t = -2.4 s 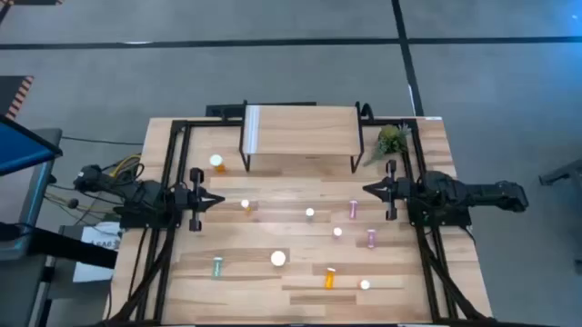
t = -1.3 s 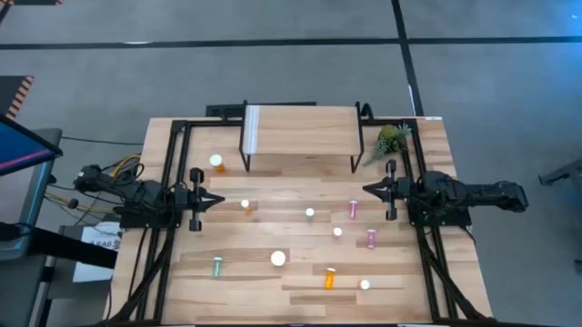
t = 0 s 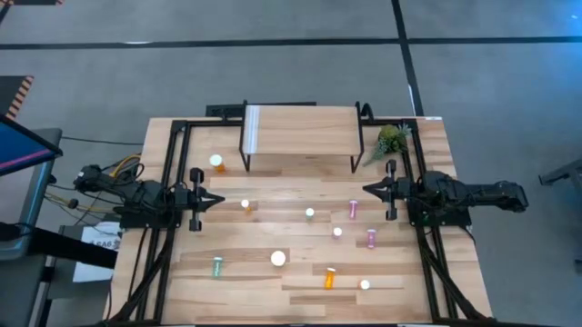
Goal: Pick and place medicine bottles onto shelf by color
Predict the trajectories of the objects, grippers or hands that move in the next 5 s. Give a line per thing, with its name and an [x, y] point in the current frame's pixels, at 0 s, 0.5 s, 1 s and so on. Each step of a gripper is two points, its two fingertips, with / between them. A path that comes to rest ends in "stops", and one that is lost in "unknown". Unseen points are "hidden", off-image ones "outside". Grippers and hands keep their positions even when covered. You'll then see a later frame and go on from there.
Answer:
robot's left gripper: [226, 200]/[226, 200] [226, 200]/[226, 200] [226, 200]/[226, 200] [226, 200]/[226, 200] [226, 200]/[226, 200] [226, 200]/[226, 200] [226, 200]/[226, 200] [226, 199]/[226, 199] [204, 185]/[204, 185] [233, 190]/[233, 190] [241, 205]/[241, 215]

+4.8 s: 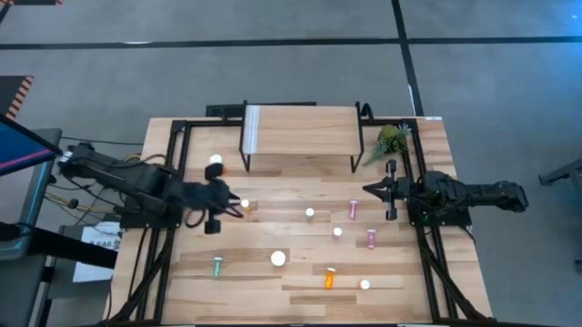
robot's left gripper: [241, 200]/[241, 205] [241, 213]/[239, 229] [244, 196]/[243, 211] [247, 195]/[245, 209] [247, 196]/[245, 210] [249, 196]/[247, 210] [248, 196]/[248, 210] [247, 196]/[246, 210] stops

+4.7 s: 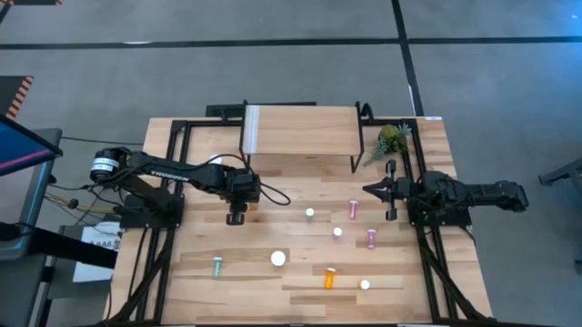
small orange pill bottle: [246, 206] [246, 203] [251, 186] [254, 161] [250, 148] [248, 150] [248, 167] [249, 183] [249, 191] [255, 189] hidden
robot's left gripper: [247, 200]/[247, 206] [245, 199]/[244, 205] [249, 188]/[248, 194] [256, 155]/[256, 163] [247, 131]/[248, 139] [246, 125]/[247, 135] [246, 157]/[246, 167] [244, 172]/[249, 179] [241, 180]/[248, 185] [248, 189]/[254, 194] [248, 193]/[251, 195]

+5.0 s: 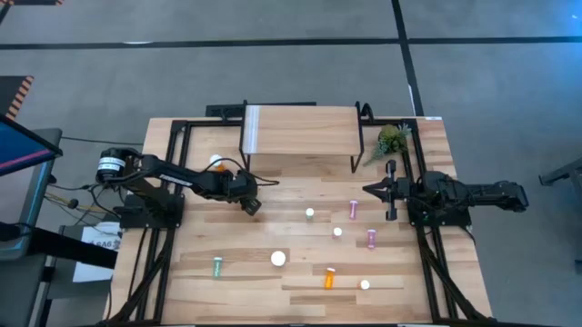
robot's left gripper: [248, 193]/[251, 195] [253, 200]/[255, 204] [271, 216]/[271, 221] [276, 222]/[275, 228] [279, 220]/[279, 226] [281, 214]/[280, 220] [280, 215]/[280, 221] stops
robot's right gripper: [362, 189]/[362, 187] [362, 189]/[362, 187] [362, 189]/[362, 187] [375, 177]/[374, 175] [370, 175]/[370, 173] [344, 184]/[344, 182] [308, 191]/[308, 189] [287, 195]/[287, 192] [287, 197]/[287, 195] [290, 215]/[290, 203] [285, 223]/[285, 207]

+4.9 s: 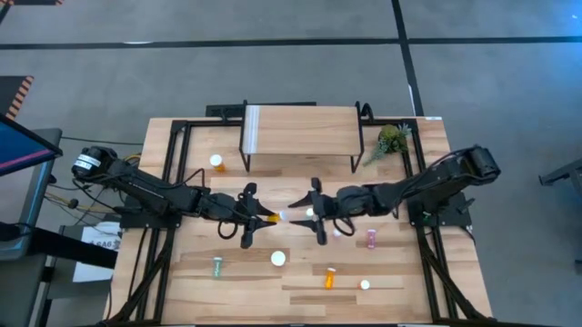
small orange pill bottle: [276, 217] [276, 217] [276, 217] [276, 217] [276, 218] [276, 216] [277, 207] [283, 184] [300, 144] [321, 117] [331, 109]
robot's left gripper: [276, 216]/[276, 222] [275, 217]/[275, 223] [275, 217]/[275, 223] [275, 217]/[275, 223] [275, 217]/[275, 223] [275, 216]/[275, 224] [266, 202]/[267, 214] [255, 194]/[257, 206] [255, 202]/[256, 214] stops
robot's right gripper: [289, 222]/[288, 207] [281, 224]/[280, 209] [280, 226]/[280, 211] [280, 222]/[279, 211] [280, 221]/[280, 212] [280, 221]/[280, 212] [281, 218]/[281, 210] [284, 189]/[286, 181] [302, 141]/[305, 134] [323, 114]/[327, 109] [335, 99]/[340, 94]

